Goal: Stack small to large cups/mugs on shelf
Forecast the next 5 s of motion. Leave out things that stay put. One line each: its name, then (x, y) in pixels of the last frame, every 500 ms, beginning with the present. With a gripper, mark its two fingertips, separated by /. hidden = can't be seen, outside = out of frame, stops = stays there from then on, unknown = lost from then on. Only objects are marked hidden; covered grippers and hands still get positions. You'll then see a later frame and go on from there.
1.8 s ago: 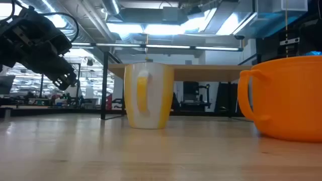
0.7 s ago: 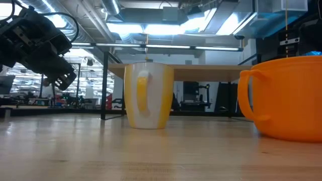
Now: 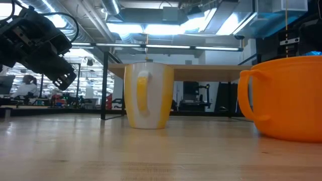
robot's left gripper: (72, 71)/(70, 69) (72, 71)/(70, 69) (75, 73)/(74, 71) (88, 62)/(88, 60) (85, 19)/(85, 18) (27, 28)/(27, 28) outside outside outside outside outside
robot's right gripper: (310, 25)/(305, 26) (310, 25)/(305, 27) (307, 25)/(302, 28) outside outside outside outside outside outside stops

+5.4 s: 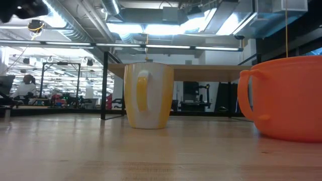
yellow and white striped mug: (149, 95) (149, 95) (149, 95) (149, 95) (149, 95) (149, 95) (149, 95) (149, 95) (152, 91) (151, 83) (146, 53)
robot's left gripper: (6, 21)/outside (90, 23)/(78, 18) (118, 50)/(106, 49) (129, 55)/(115, 58) (135, 68)/(121, 71) (135, 68)/(121, 72) (136, 68)/(122, 71) (133, 66)/(118, 69) (130, 81)/(120, 83) (130, 83)/(129, 83) (135, 29)/(134, 29)

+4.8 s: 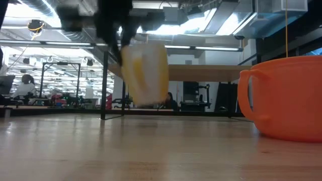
yellow and white striped mug: (145, 74) (146, 21) (142, 32) (137, 42) (134, 51) (134, 51) (131, 49) (134, 47) (134, 49) stops
robot's left gripper: (124, 65)/(123, 65) (132, 15)/(131, 15) (129, 32)/(129, 32) (131, 37)/(130, 37) (124, 47)/(123, 46) (125, 44)/(125, 44) (122, 42)/(121, 42) (125, 40)/(124, 40) (126, 42)/(125, 42) (128, 42)/(125, 41) (125, 37)/(122, 36)
robot's right gripper: outside outside outside outside outside outside outside outside outside outside (172, 6)/(172, 7)

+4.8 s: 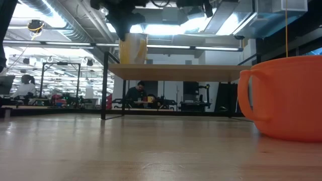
robot's left gripper: (126, 41)/(123, 41) (120, 34)/(118, 34) (118, 39)/(117, 38) (114, 47)/(113, 47) (121, 54)/(121, 54) (123, 54)/(122, 53) (127, 53)/(127, 53) (128, 53)/(128, 53) (129, 55)/(129, 55) (125, 56)/(125, 56) (129, 55)/(129, 55)
robot's right gripper: (177, 2)/(177, 2) (167, 16)/(167, 16) (160, 25)/(160, 25) (150, 26)/(150, 26) (147, 32)/(147, 32) (148, 37)/(148, 37) (146, 40)/(146, 40) (143, 35)/(143, 35) (142, 32)/(142, 32) (147, 42)/(147, 42) (143, 41)/(143, 41)

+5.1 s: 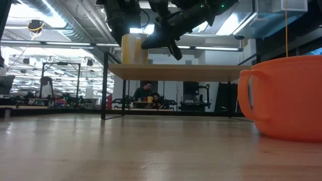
robot's left gripper: (129, 55)/(129, 55) (131, 57)/(131, 57) (133, 60)/(133, 60) (137, 58)/(137, 58) (139, 57)/(139, 57) (139, 57)/(139, 57) (135, 57)/(135, 57) (126, 43)/(126, 42) (106, 34)/(105, 32) (69, 22)/(69, 20) (43, 6)/(41, 2)
robot's right gripper: (141, 44)/(141, 44) (139, 42)/(139, 42) (139, 41)/(139, 41) (139, 41)/(139, 41) (137, 45)/(137, 45) (135, 43)/(135, 43) (136, 44)/(137, 45) (151, 26)/(152, 28) outside/(195, 1) outside outside

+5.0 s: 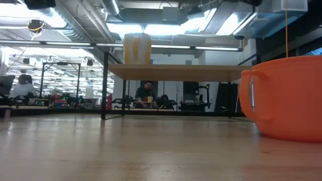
small orange cup: hidden hidden hidden hidden hidden hidden hidden hidden (0, 69) (0, 72) (1, 76)
robot's left gripper: (43, 6)/(41, 2) outside outside outside outside outside outside outside outside (10, 60)/(2, 59) (26, 50)/(12, 48)

